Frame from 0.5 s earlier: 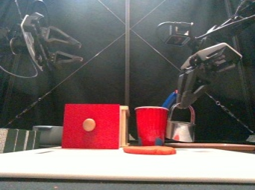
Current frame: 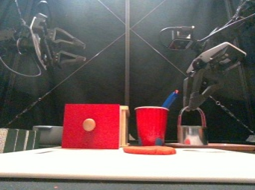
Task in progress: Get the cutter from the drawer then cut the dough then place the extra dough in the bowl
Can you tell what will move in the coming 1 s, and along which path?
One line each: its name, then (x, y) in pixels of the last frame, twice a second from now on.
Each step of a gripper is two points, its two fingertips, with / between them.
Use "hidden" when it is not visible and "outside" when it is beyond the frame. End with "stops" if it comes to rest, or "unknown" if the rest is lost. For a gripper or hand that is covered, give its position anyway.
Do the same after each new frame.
metal cutter with loop handle: (193, 129) (195, 134) (195, 134)
left gripper: (85, 46)/(85, 59) (90, 46)/(88, 58) (105, 78)/(103, 83)
right gripper: (186, 109)/(191, 109) (171, 95)/(175, 97) (130, 94)/(135, 97)

